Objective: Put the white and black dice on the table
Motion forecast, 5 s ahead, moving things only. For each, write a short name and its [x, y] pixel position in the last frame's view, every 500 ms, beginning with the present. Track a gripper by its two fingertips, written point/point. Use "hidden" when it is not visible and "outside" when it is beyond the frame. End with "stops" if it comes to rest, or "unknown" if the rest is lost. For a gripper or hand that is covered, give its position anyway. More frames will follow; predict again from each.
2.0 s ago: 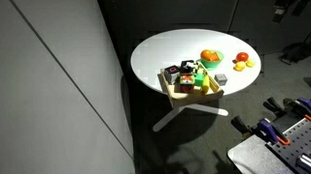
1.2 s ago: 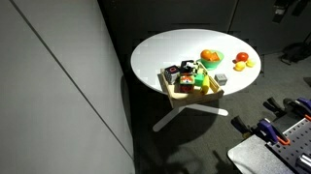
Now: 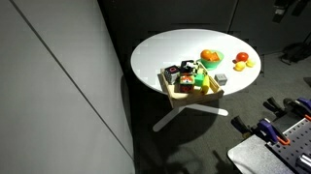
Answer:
gripper: [295, 16]/[276, 22] [294, 16]/[276, 22] [284, 19]/[266, 25] [269, 28]/[251, 32] [262, 35]/[244, 38] [261, 38]/[243, 41] [258, 38]/[241, 40] [247, 38]/[230, 40] [233, 39]/[217, 41] [221, 43]/[206, 45] [213, 48]/[199, 52]

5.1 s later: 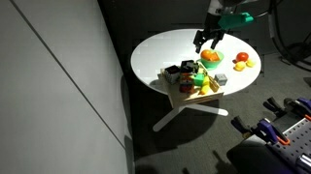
black and white plush dice: [189, 69] [189, 69] [189, 69] [189, 69] [189, 69] [189, 69] [189, 69] [189, 68] [190, 68] [191, 65] [194, 61]
gripper: [212, 49]/[198, 52] [208, 52]/[195, 56] [206, 53]/[193, 57] [206, 53]/[193, 58] [205, 55]/[192, 59] [201, 57]/[189, 61] [197, 60]/[185, 64] [196, 62]/[185, 67] [195, 63]/[189, 65] [194, 61]/[193, 62] [196, 57]/[195, 57]

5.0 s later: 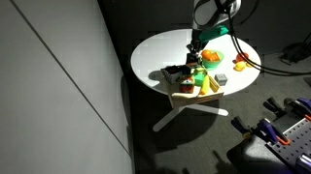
black and white plush dice: [194, 61] [197, 58] [204, 55] [212, 55] [220, 56] [227, 59] [230, 62] [229, 66] [231, 68] stops
gripper: [196, 57]/[195, 57] [199, 54]/[198, 54] [206, 50]/[204, 51] [214, 49]/[212, 50] [222, 51]/[221, 52] [229, 55]/[228, 56] [233, 57]/[231, 58] [235, 60]/[230, 61] [238, 58]/[226, 61] [233, 54]/[219, 58] [223, 48]/[209, 51]

